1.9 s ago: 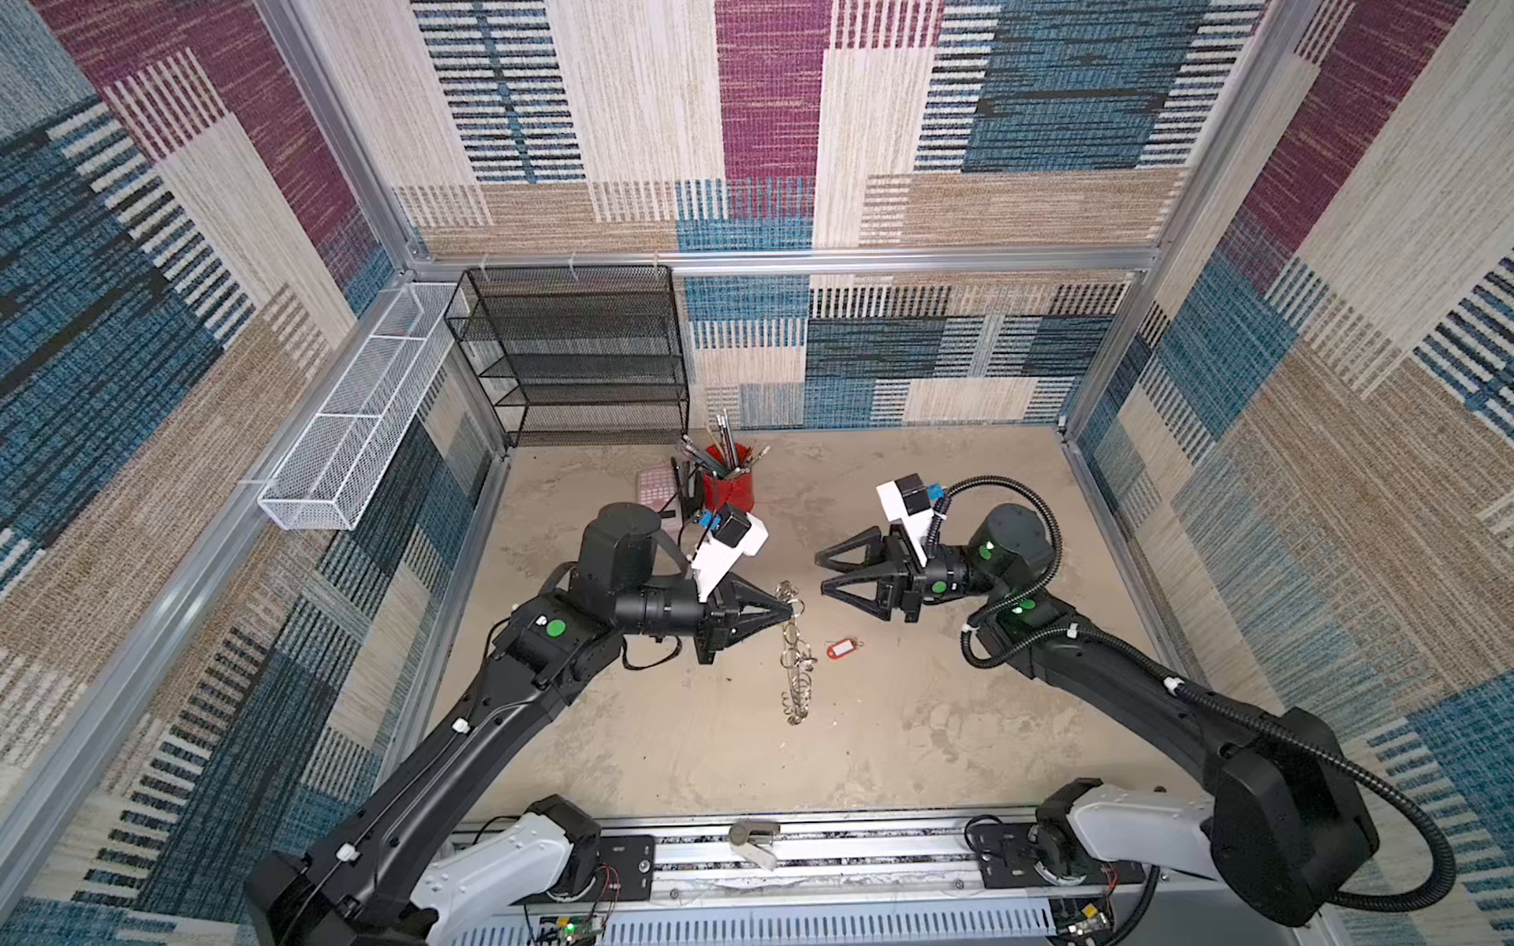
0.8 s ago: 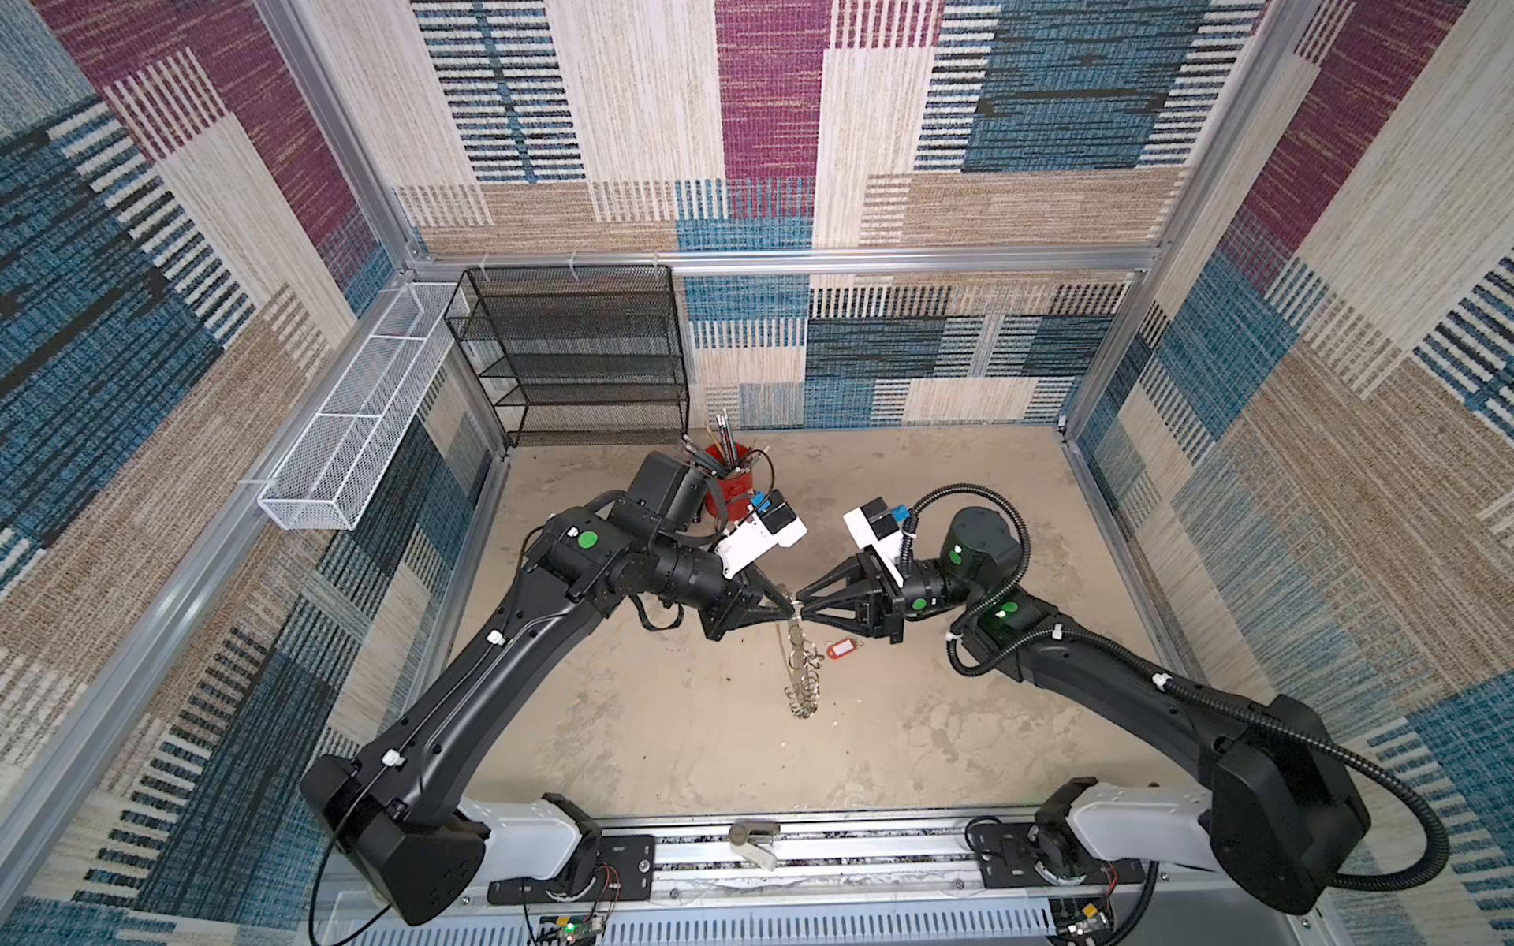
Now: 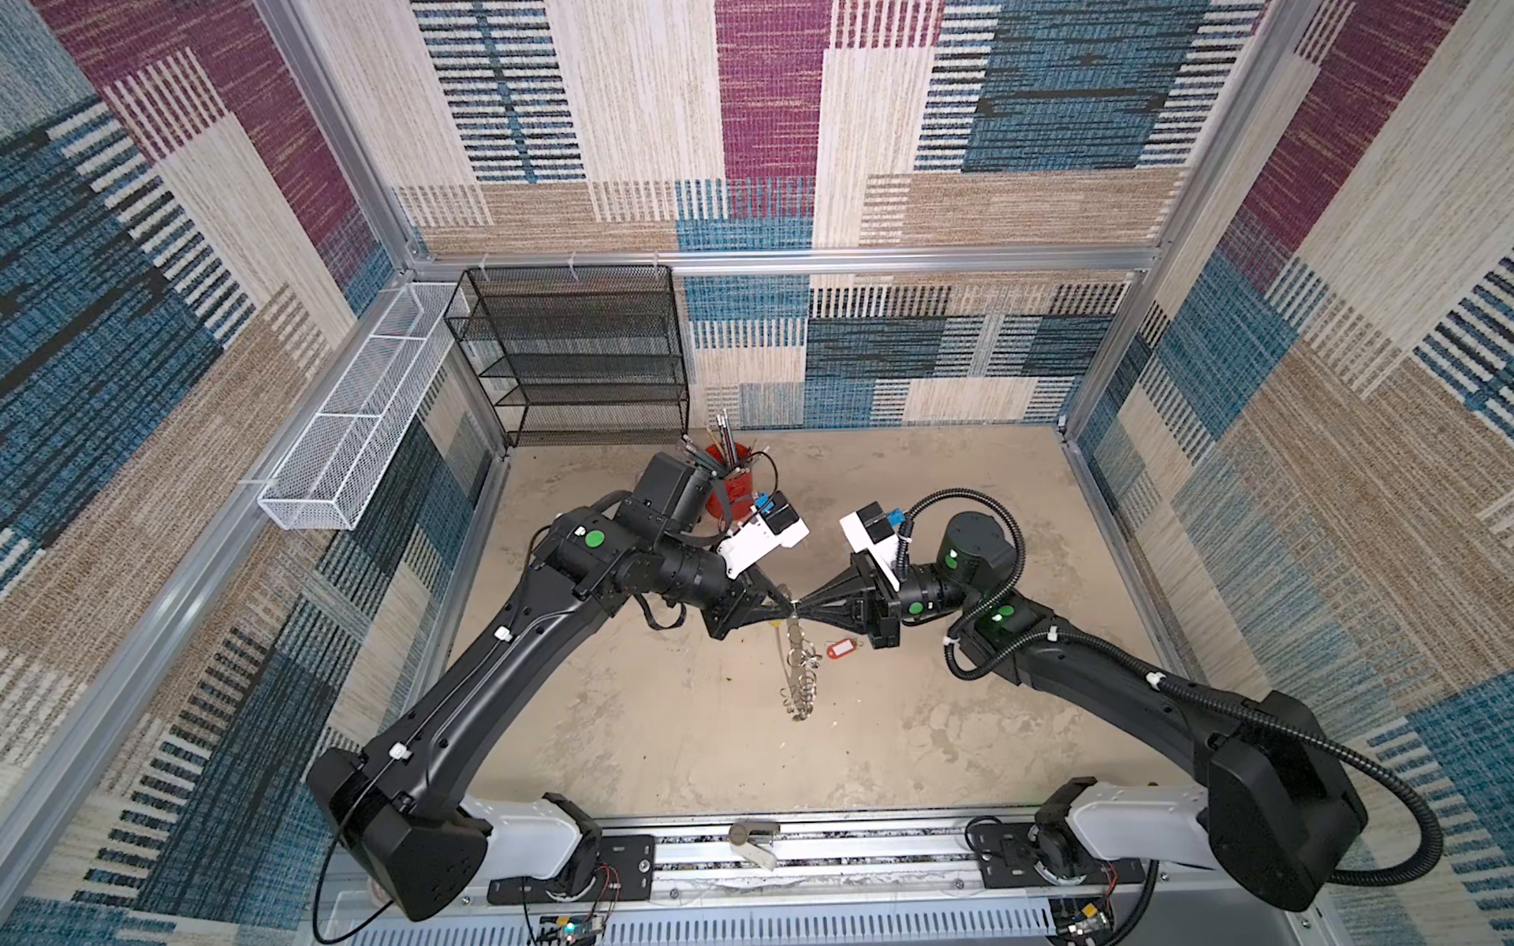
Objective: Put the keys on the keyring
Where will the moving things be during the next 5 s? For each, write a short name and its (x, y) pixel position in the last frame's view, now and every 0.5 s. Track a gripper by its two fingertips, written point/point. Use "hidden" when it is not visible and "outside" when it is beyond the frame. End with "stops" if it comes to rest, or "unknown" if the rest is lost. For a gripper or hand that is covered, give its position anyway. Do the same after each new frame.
right gripper: (795, 603)/(795, 610) (793, 596)/(793, 603) (792, 590)/(792, 598) (792, 589)/(792, 597) (792, 587)/(793, 595) (792, 583)/(794, 593) (790, 582)/(792, 593) (788, 584)/(790, 597) (788, 587)/(789, 594) (788, 586)/(789, 594) (796, 568)/(799, 581)

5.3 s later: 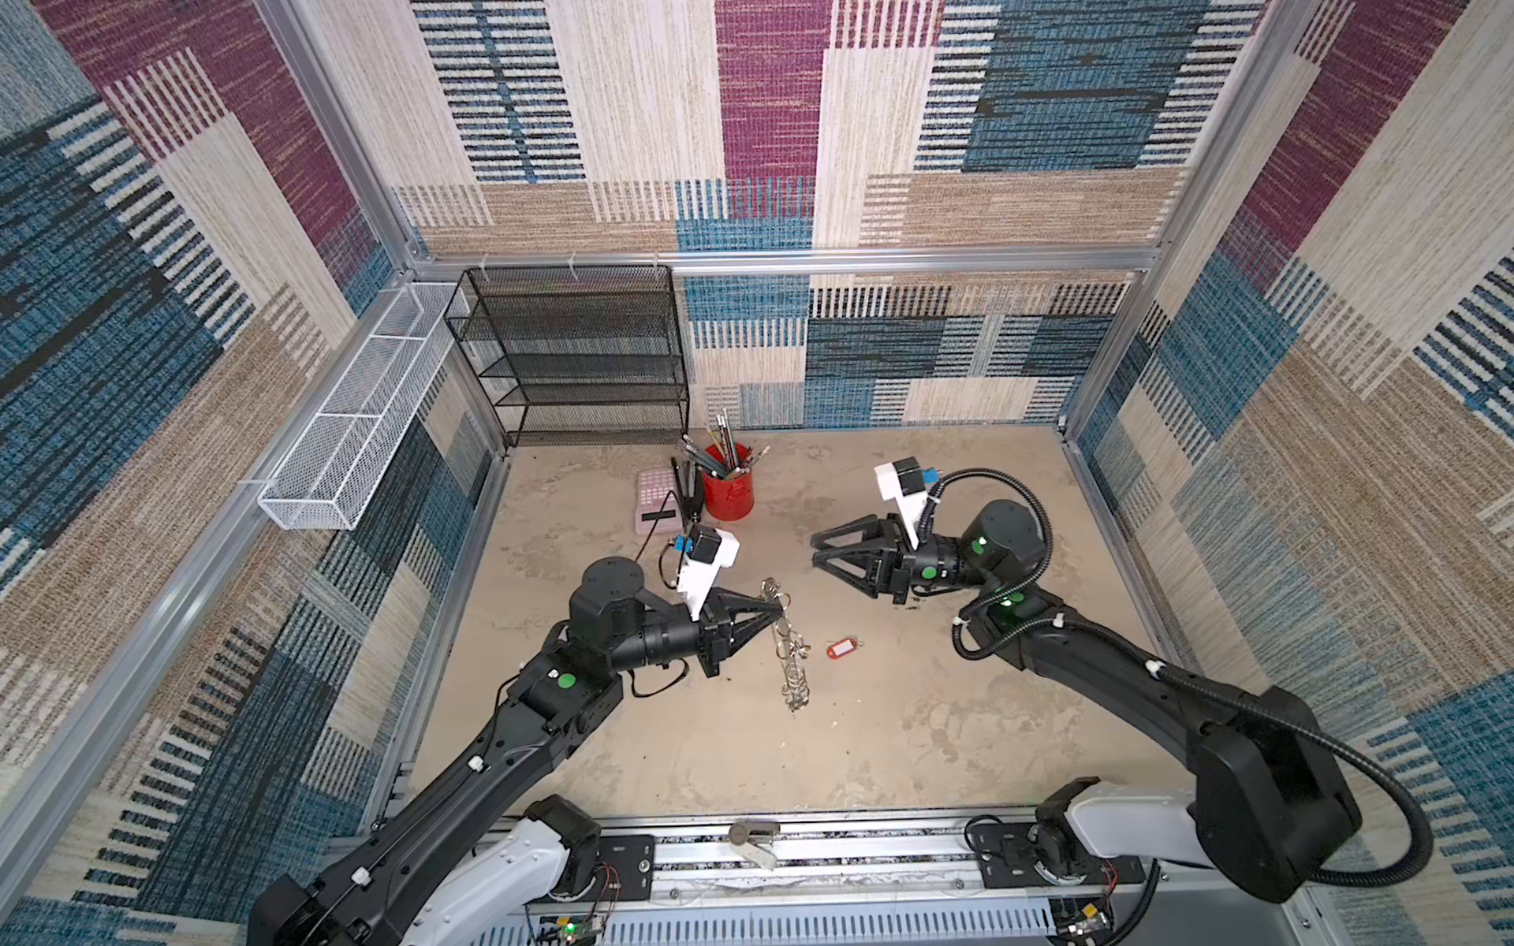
large metal keyring holder: (788, 643) (752, 655) (757, 655) (759, 654) (762, 653) (757, 650) (774, 635) (792, 643) stops
key with red tag: (842, 646) (842, 646) (842, 646) (843, 647) (845, 648) (854, 616) (830, 609) (807, 617) stops
left gripper: (783, 608)/(783, 613) (755, 622)/(755, 627) (752, 622)/(752, 627) (752, 623)/(752, 628) (752, 624)/(752, 629) (755, 616)/(755, 620) (768, 603)/(768, 608) (785, 608)/(785, 613) stops
right gripper: (811, 539)/(814, 558) (863, 622)/(866, 629) (854, 643)/(854, 650) (855, 639)/(856, 646) (856, 634)/(859, 641) (854, 598)/(856, 605) (834, 587)/(834, 594) (807, 594)/(807, 601) (801, 595)/(801, 602) stops

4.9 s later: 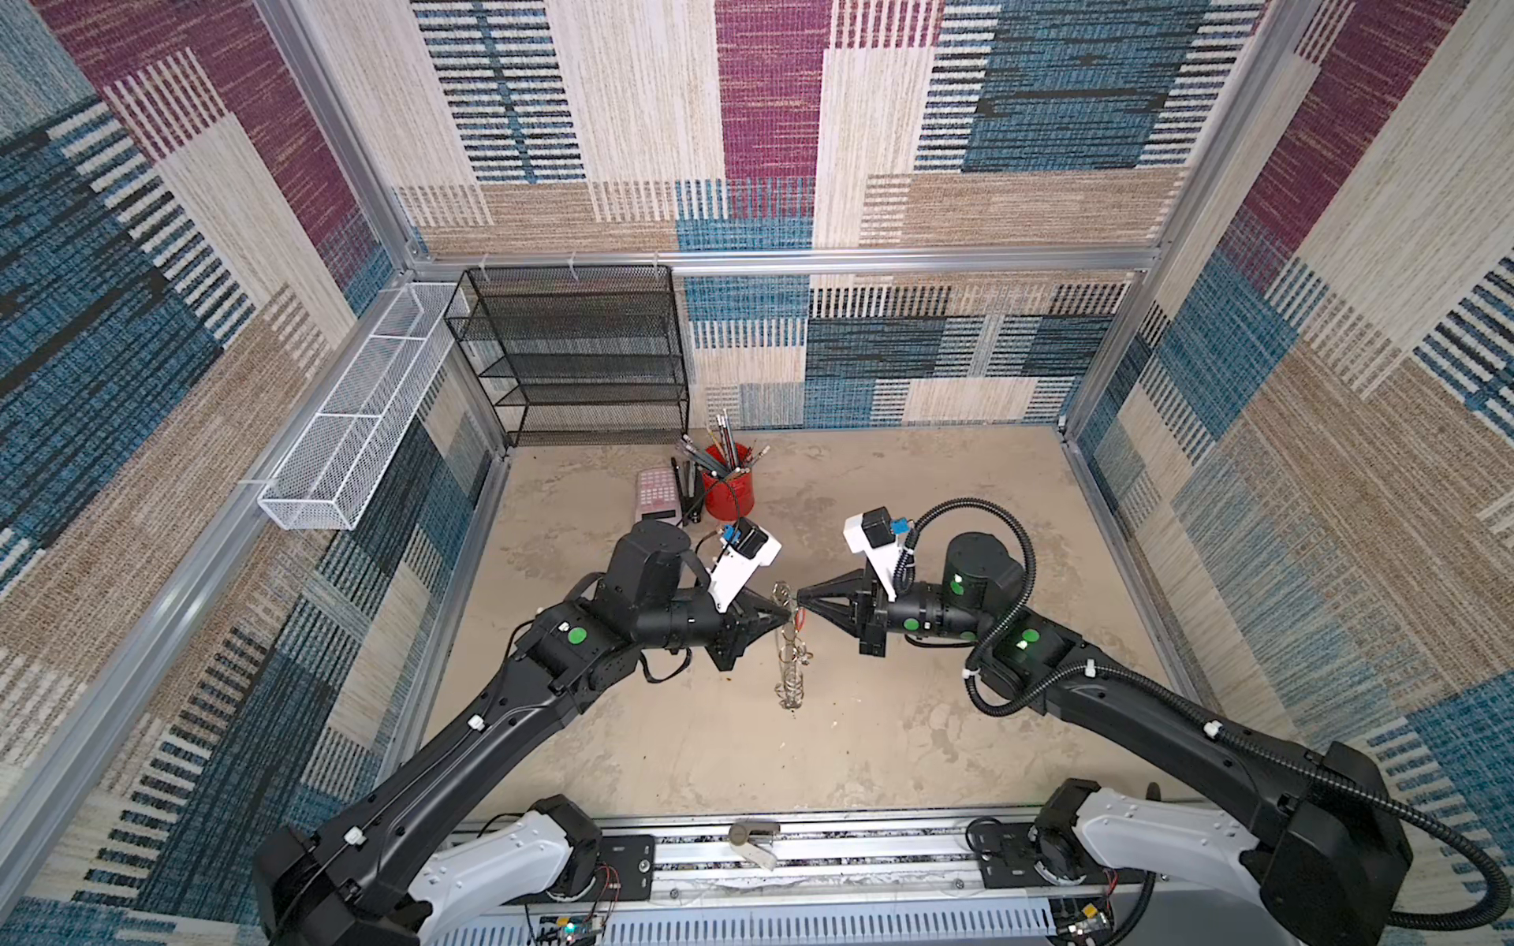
large metal keyring holder: (788, 646) (792, 646) (790, 641) (795, 636) (797, 638) (809, 622) (818, 606) (826, 591) (828, 601) (815, 561) (813, 559)
key with red tag: (800, 620) (793, 620) (788, 620) (790, 620) (803, 620) (817, 616) (828, 607) (837, 594) (833, 592) (825, 570) (825, 567)
left gripper: (790, 610)/(790, 615) (784, 613)/(784, 617) (781, 613)/(781, 617) (778, 610)/(778, 615) (789, 604)/(789, 608) (808, 583)/(808, 588) (820, 568)/(820, 573) (826, 558)/(826, 563) stops
right gripper: (795, 594)/(795, 601) (791, 593)/(791, 600) (786, 591)/(786, 598) (788, 593)/(788, 601) (794, 594)/(797, 601) (833, 557)/(830, 571) (847, 538)/(845, 561) (842, 532)/(845, 565) (828, 538)/(833, 565) (820, 547)/(823, 560) (818, 551)/(821, 558)

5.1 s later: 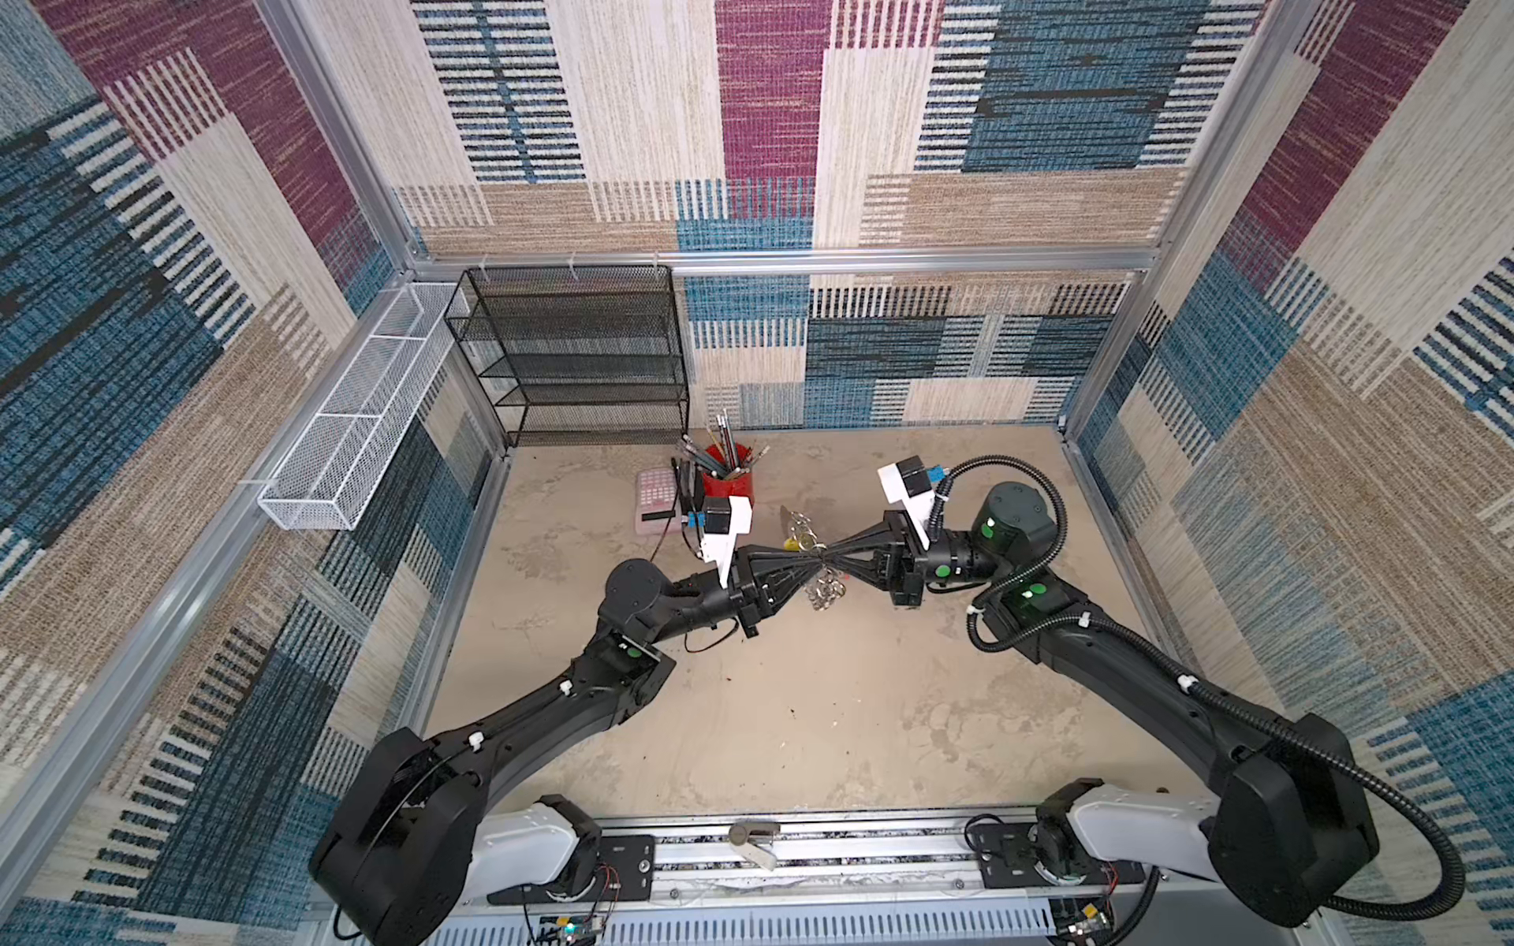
large metal keyring holder: (814, 561) (818, 629) (811, 603) (796, 622) (806, 615) (806, 618) (803, 628) (806, 621) (813, 609) stops
key with red tag: (826, 568) (835, 591) stops

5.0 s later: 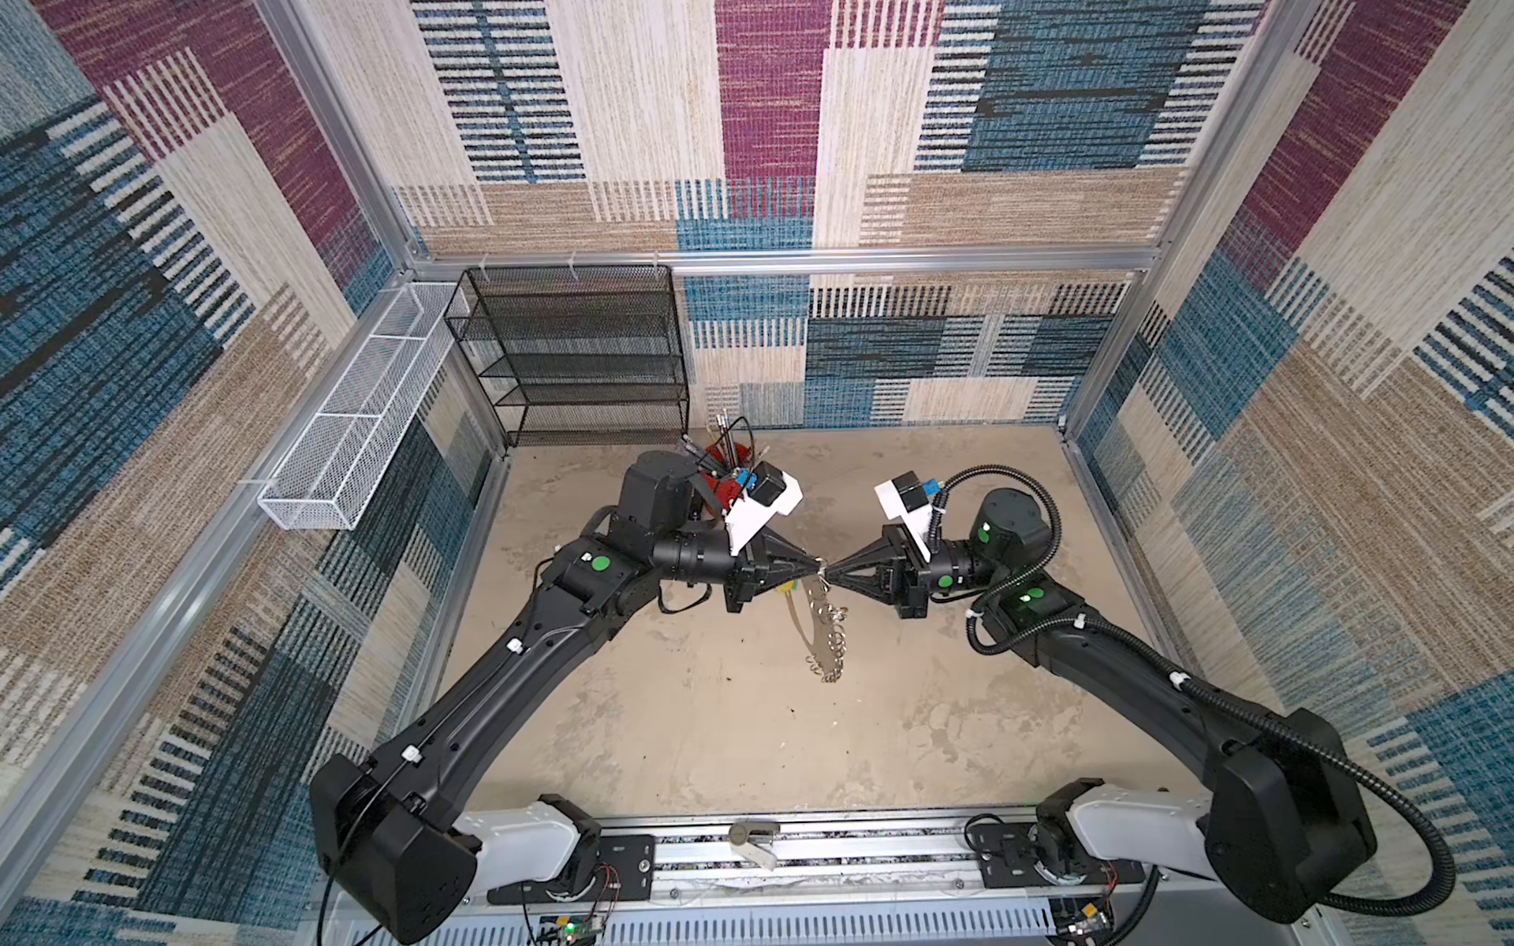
large metal keyring holder: (818, 620) (810, 574) (816, 580) (824, 595) (827, 610) (814, 620) (832, 613) (845, 608) (841, 621) (836, 612) (831, 610)
right gripper: (826, 568)/(826, 575) (826, 566)/(826, 573) (837, 552)/(837, 567) (849, 538)/(849, 561) (850, 534)/(848, 561) (846, 540)/(845, 565) (850, 533)/(851, 564) (846, 534)/(848, 560) (834, 549)/(836, 564) stops

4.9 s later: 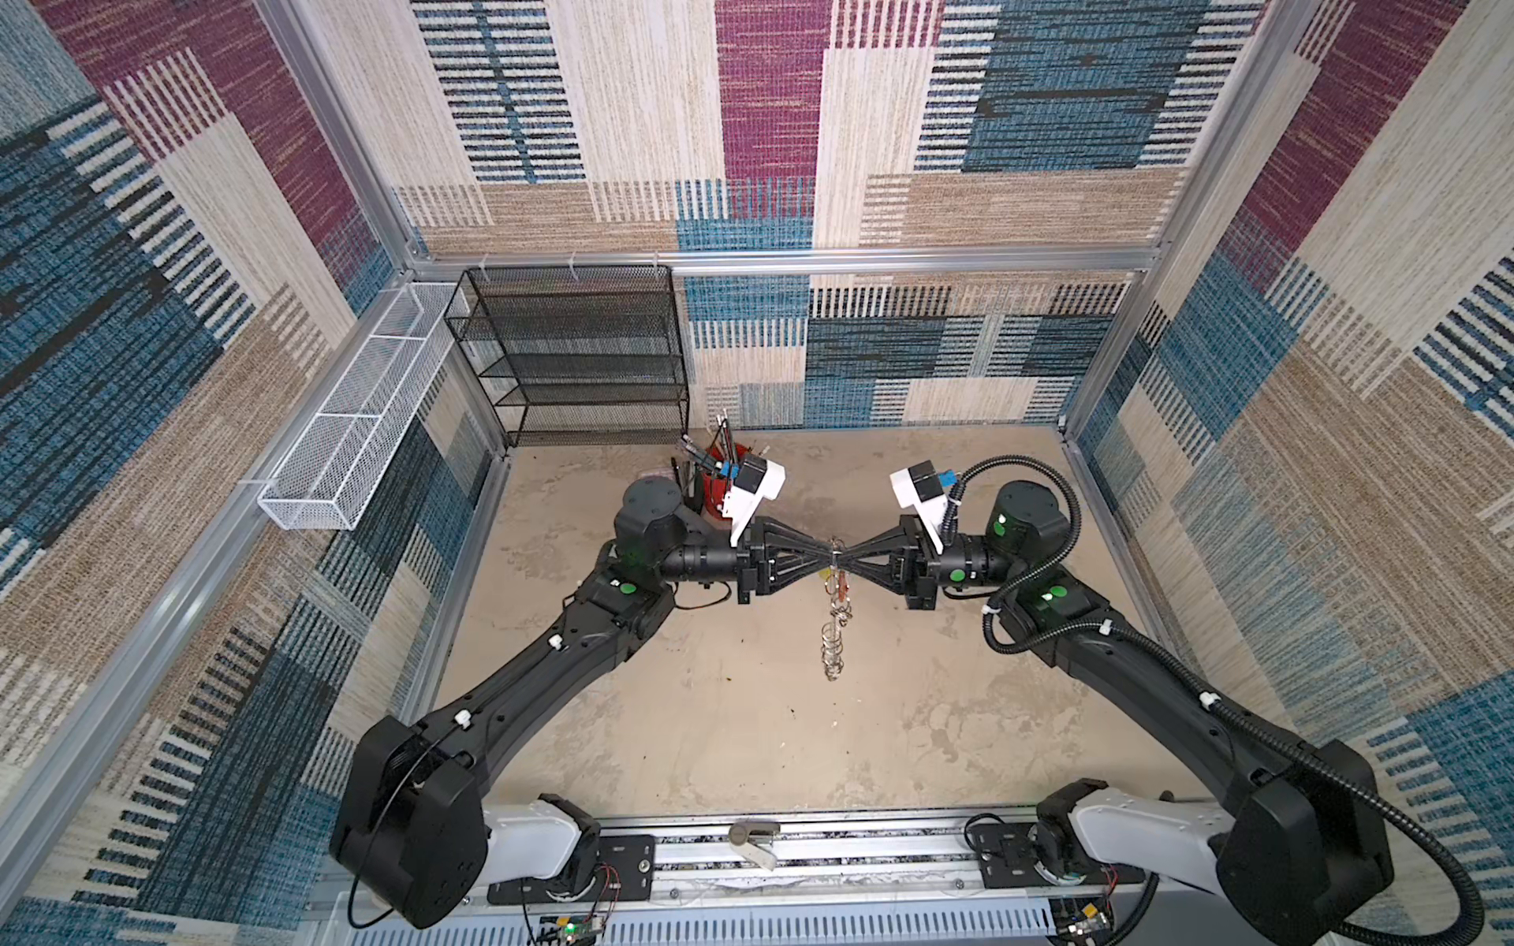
large metal keyring holder: (833, 610) (828, 608) (828, 615) (833, 620) (821, 610) (820, 603) (819, 597) (818, 589) (814, 578) (814, 569) (823, 568)
key with red tag: (842, 589) (835, 589) (837, 596) (842, 601) (833, 594) (832, 584) (831, 575) (830, 566) (830, 561) stops
left gripper: (833, 551)/(833, 561) (811, 537)/(816, 556) (835, 563)/(833, 575) (835, 568)/(835, 572) (826, 558)/(826, 563) (821, 550)/(821, 554) (817, 541)/(817, 546) (814, 534)/(814, 539) (812, 532)/(812, 536) (809, 530)/(811, 536) (800, 530)/(809, 544)
right gripper: (837, 553)/(837, 561) (830, 558)/(830, 565) (835, 563)/(835, 570) (835, 568)/(835, 575) (833, 556)/(835, 579) (834, 536)/(836, 563) (834, 517)/(837, 547) (833, 504)/(835, 534) (824, 516)/(825, 533) stops

